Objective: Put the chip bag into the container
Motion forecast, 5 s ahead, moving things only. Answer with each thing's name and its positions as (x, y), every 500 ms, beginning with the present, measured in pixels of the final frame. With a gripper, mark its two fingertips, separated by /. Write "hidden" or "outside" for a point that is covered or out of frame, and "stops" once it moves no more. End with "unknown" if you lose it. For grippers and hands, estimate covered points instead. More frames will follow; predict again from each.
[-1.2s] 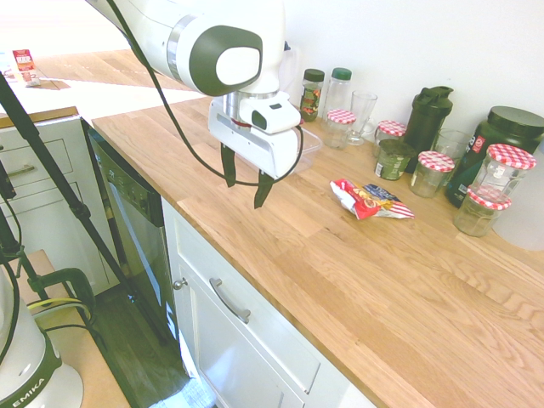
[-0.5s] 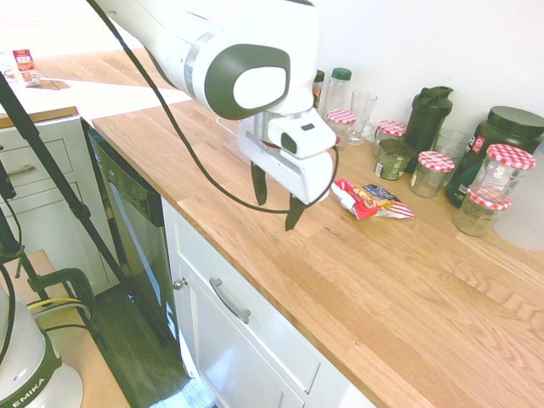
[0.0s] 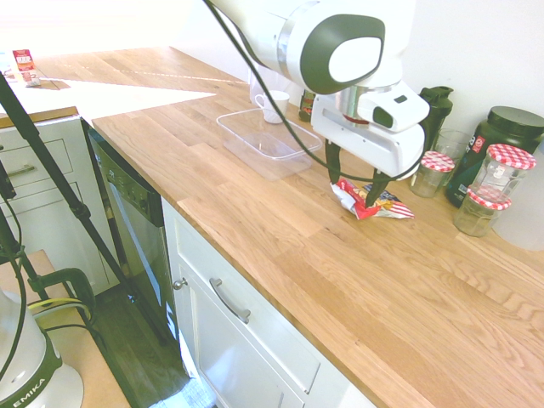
red and white chip bag: (370, 201) (370, 201) (369, 201) (369, 201) (371, 202) (377, 205) (378, 203) (355, 167) (318, 132) (295, 139) (271, 146)
gripper: (370, 204)/(338, 182) (390, 204)/(359, 183) (383, 213)/(353, 191) (376, 216)/(347, 194) (371, 213)/(349, 195) (367, 215)/(357, 207) (366, 214)/(365, 214) (343, 151)/(343, 151) (277, 121)/(277, 121) (258, 133)/(258, 133) (253, 145)/(253, 145)

